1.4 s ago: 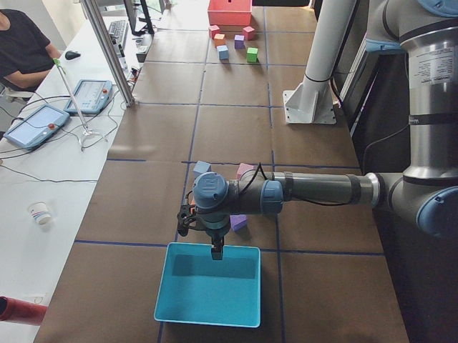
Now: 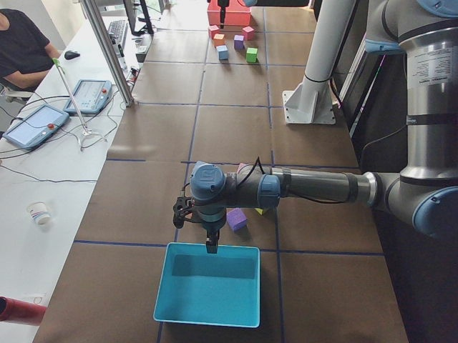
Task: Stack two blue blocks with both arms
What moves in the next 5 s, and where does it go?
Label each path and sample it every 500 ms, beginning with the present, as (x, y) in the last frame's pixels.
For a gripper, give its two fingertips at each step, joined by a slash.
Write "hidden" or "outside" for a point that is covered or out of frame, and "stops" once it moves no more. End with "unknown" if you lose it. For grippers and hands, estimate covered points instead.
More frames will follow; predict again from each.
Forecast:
light blue block: (223, 53) (223, 53) (223, 53) (223, 53) (223, 53) (223, 53) (223, 53) (219, 58) (219, 73) (221, 86) (223, 99)
robot's right gripper: (221, 29)/(221, 24) (223, 43)/(222, 37) (223, 50)/(220, 43) (222, 51)/(219, 43) (222, 55)/(219, 47) (223, 55)/(220, 49) (220, 50)/(218, 46) (216, 57)/(215, 53) (219, 83)/(220, 78) (222, 101)/(223, 94) (222, 103)/(223, 96)

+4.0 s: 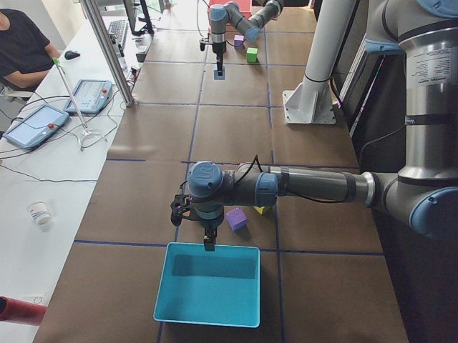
light blue block: (219, 73) (221, 86) (223, 99) stops
robot's left gripper: (213, 246)/(215, 220) (213, 247)/(215, 221) (211, 246)/(214, 220) (209, 245)/(212, 219) (205, 235)/(209, 210) (200, 190)/(210, 171) (201, 170)/(212, 154) (201, 171)/(210, 156) (201, 174)/(209, 160) (199, 177)/(207, 162) (199, 178)/(206, 164)
robot's right gripper: (219, 83)/(220, 78) (222, 101)/(223, 94) (222, 103)/(223, 96) (222, 103)/(223, 94) (218, 100)/(220, 90) (212, 80)/(215, 70) (211, 58)/(213, 48) (212, 47)/(213, 38) stops

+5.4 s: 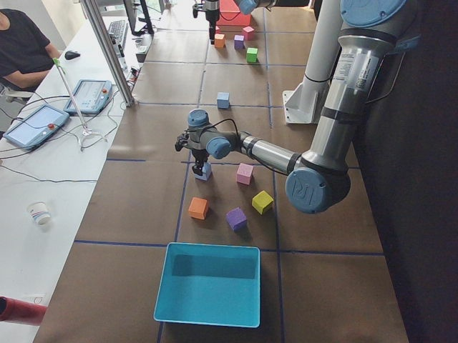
light blue block: (202, 171) (206, 143) (211, 116) (215, 88) (220, 87) (221, 88) stops
robot's left gripper: (201, 174)/(205, 166) (203, 157)/(206, 149) (204, 117)/(205, 110) (215, 91)/(215, 84) (221, 91)/(221, 85) (221, 93)/(221, 87) (221, 93)/(221, 87) (220, 94)/(221, 86) (219, 93)/(219, 82) (216, 86)/(216, 75) (206, 106)/(209, 93)
robot's right gripper: (211, 44)/(212, 35) (208, 37)/(209, 29) (210, 20)/(208, 12) (214, 6)/outside (216, 5)/outside (218, 3)/outside (218, 3)/outside (218, 3)/outside (218, 3)/outside (222, 4)/outside (229, 2)/outside

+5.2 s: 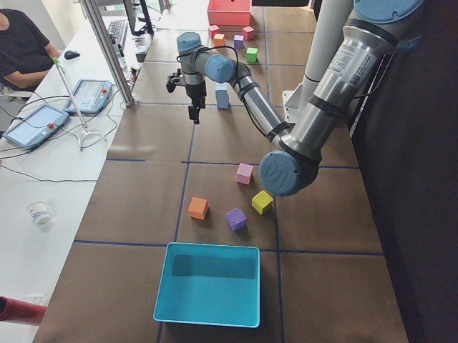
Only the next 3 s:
robot's left gripper: (197, 125)/(203, 110) (178, 180)/(188, 162) (181, 244)/(191, 219) (196, 269)/(204, 242) (197, 266)/(203, 239) stops

